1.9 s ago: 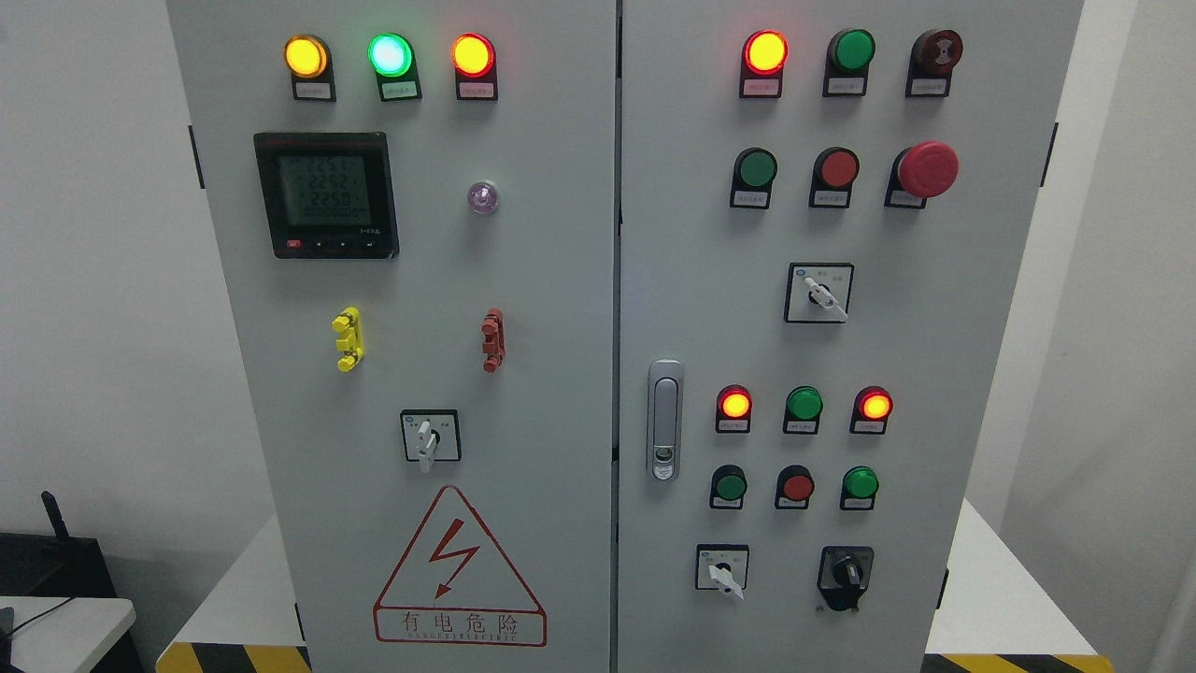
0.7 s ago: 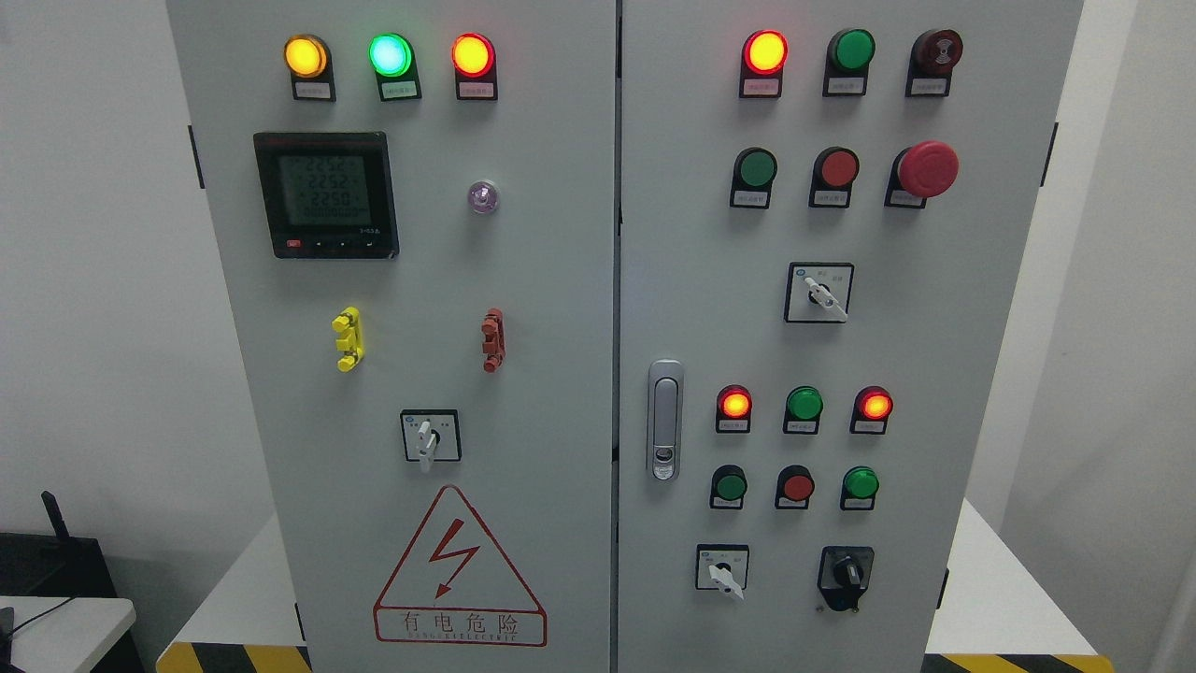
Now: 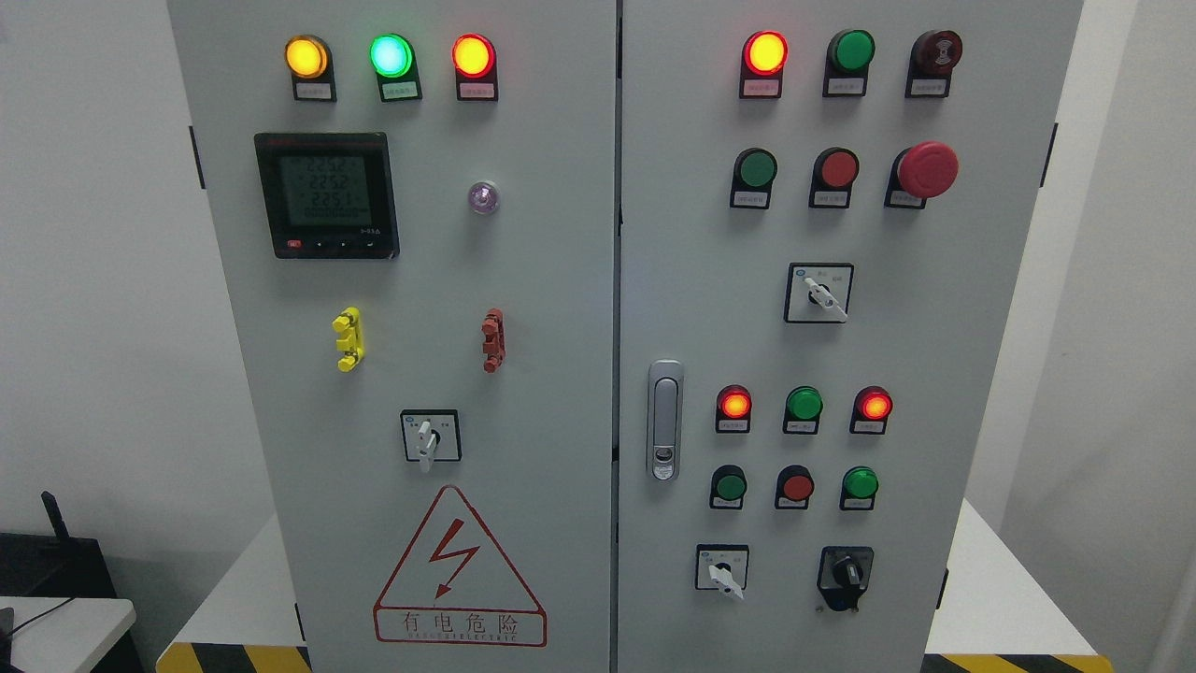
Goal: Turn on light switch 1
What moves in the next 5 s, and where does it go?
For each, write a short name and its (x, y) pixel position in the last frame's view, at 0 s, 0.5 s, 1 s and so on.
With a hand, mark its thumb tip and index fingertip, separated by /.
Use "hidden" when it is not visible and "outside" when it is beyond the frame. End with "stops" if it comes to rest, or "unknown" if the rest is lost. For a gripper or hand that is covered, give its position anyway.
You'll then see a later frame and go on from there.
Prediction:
grey robot hand: outside outside outside outside outside outside outside (336, 645)/(312, 624) (371, 592)/(343, 582) (403, 537)/(373, 534) (427, 491)/(396, 494)

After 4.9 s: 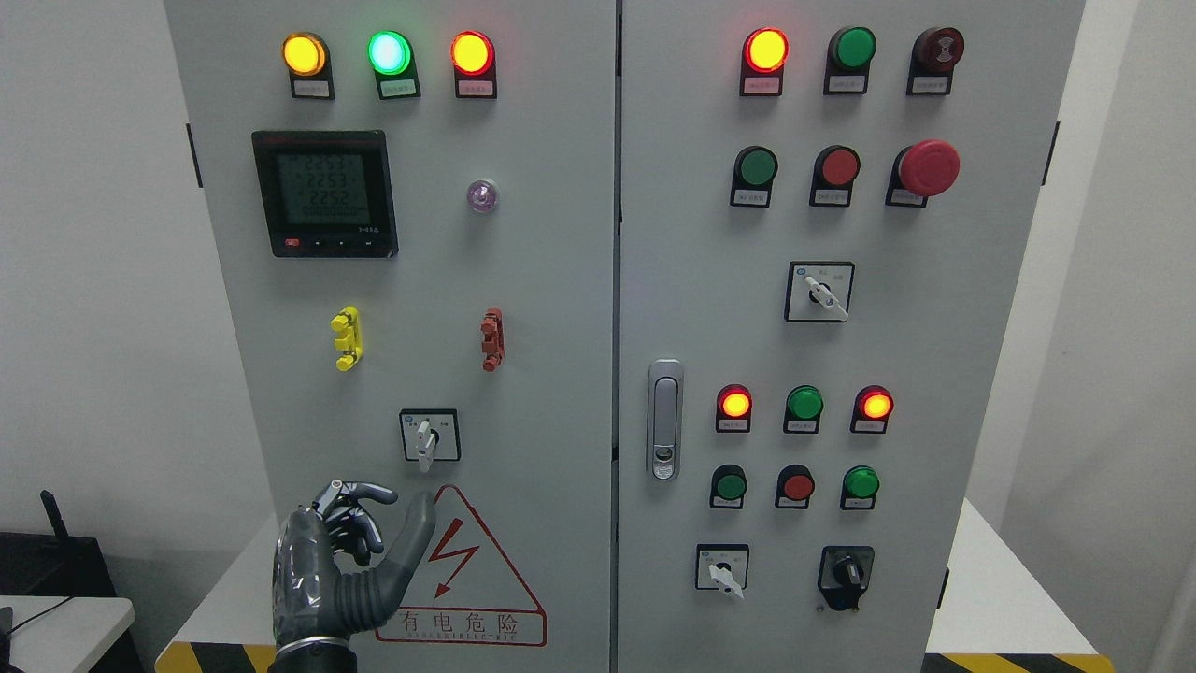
grey robot hand: (426, 495)/(394, 497) (434, 473)/(402, 480) (435, 461)/(399, 468) (436, 452)/(401, 461) (437, 446)/(405, 457) (437, 441)/(409, 454) stops

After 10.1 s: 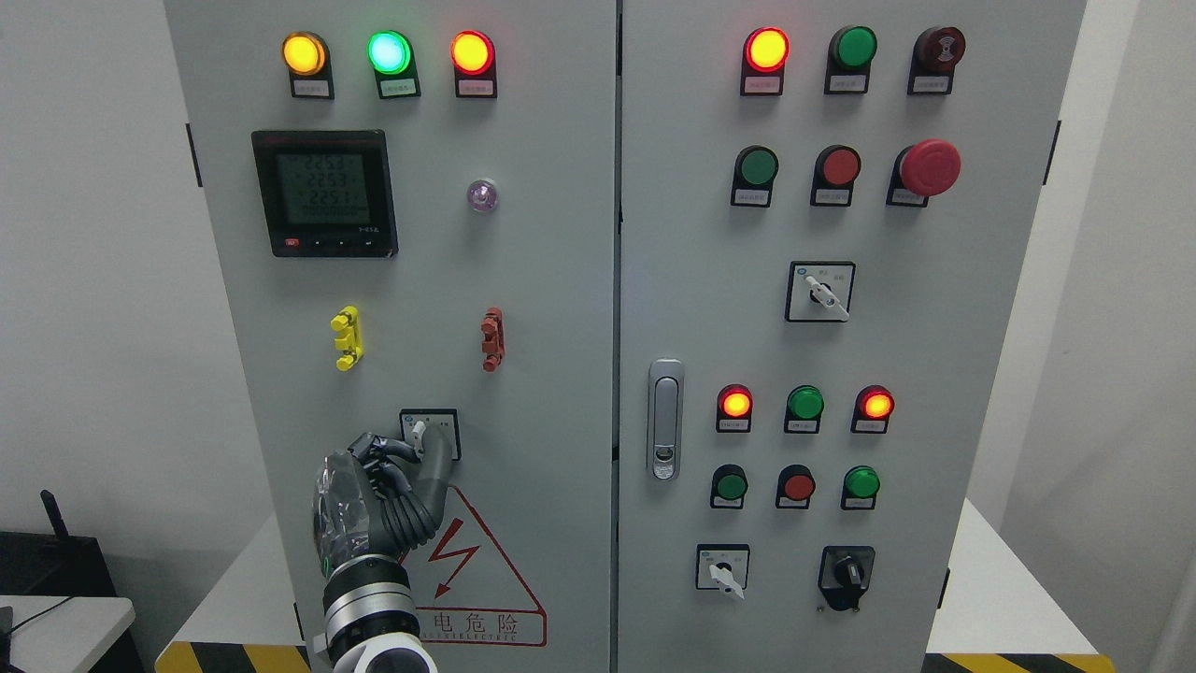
grey robot hand: (435, 428)/(419, 458) (437, 430)/(421, 458) (441, 431)/(425, 458) (433, 430)/(420, 455) (420, 428)/(410, 451) (414, 428)/(406, 451) (408, 427)/(401, 451) (411, 426)/(401, 453) (429, 425)/(413, 460) (424, 462)/(407, 491) (411, 511)/(395, 528)

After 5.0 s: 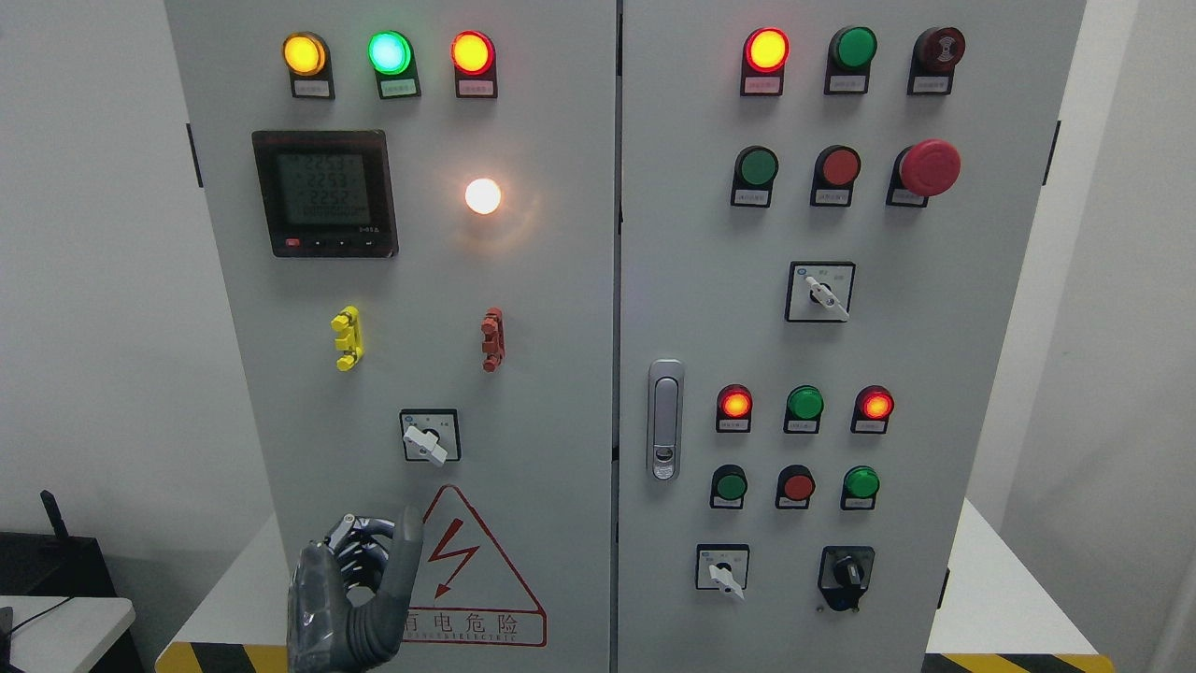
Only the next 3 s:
robot's left hand: (391, 556) outside outside outside outside outside outside

